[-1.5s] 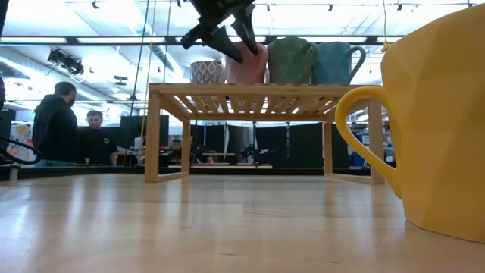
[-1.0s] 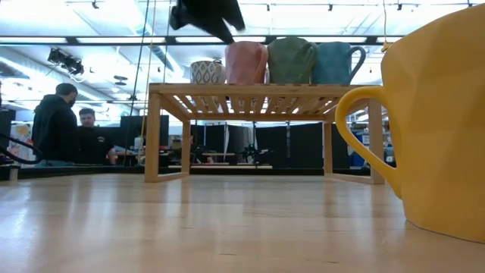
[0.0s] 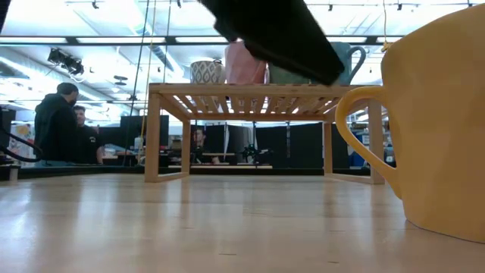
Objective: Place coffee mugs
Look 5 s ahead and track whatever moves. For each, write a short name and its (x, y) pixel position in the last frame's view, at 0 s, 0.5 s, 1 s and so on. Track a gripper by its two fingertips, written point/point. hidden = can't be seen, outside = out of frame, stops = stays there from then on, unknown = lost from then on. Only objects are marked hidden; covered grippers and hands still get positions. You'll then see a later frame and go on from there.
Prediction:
yellow faceted mug: (446, 127) (447, 126) (448, 124) (371, 87) (274, 41) (206, 19) (196, 41) (197, 57) stops
robot's left gripper: (328, 77)/(332, 70) (353, 109)/(360, 103) (359, 106)/(362, 100) (339, 86)/(341, 79) outside outside (171, 23)/(174, 21) (175, 46)/(179, 45) (174, 50)/(180, 49) (174, 49)/(179, 48) (180, 35)/(186, 33)

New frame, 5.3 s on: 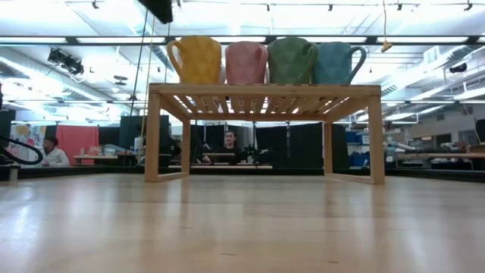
robot's left gripper: (168, 22)/(173, 20) (148, 45)/(153, 46) (170, 42)/(176, 41) (176, 40)/(182, 38) (157, 40)/(162, 39) (170, 45)/(176, 44) (187, 40)/(194, 37) (200, 35)/(207, 32) (182, 22)/(187, 18) (169, 40)/(176, 38) (197, 58)/(204, 57)

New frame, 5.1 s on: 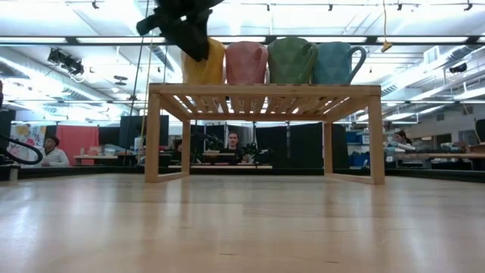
robot's left gripper: (200, 59)/(207, 57) (204, 62)/(212, 60) (197, 37)/(202, 33) outside outside outside outside outside (136, 24)/(133, 21) (106, 12)/(101, 7) (122, 41)/(118, 38)

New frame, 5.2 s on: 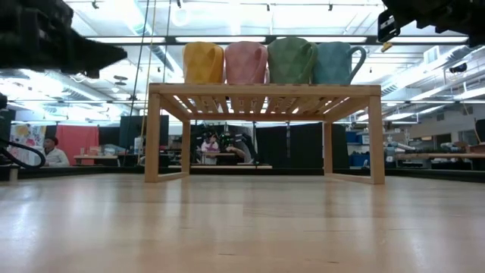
robot's left gripper: (127, 53)/(124, 50) (128, 62)/(125, 59) (129, 64)/(125, 61) (129, 64)/(125, 61) (129, 64)/(125, 61) (129, 65)/(125, 62) (129, 65)/(125, 63) (129, 65)/(125, 62) (129, 62)/(125, 59) stops
robot's right gripper: outside outside outside (390, 16)/(383, 21) (371, 46)/(367, 49) (368, 67)/(364, 71) (368, 67)/(364, 72) (376, 55)/(371, 59) (381, 50)/(376, 55) (381, 54)/(376, 58) (383, 68)/(378, 71)

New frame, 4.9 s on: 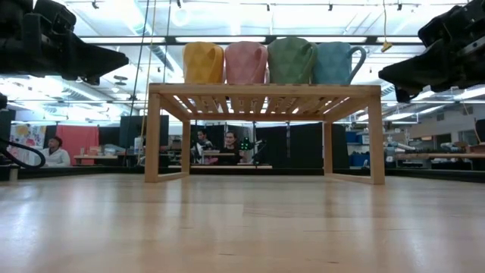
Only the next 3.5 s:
robot's right gripper: (380, 67)/(376, 70) (389, 67)/(384, 70) (391, 60)/(386, 63) stops

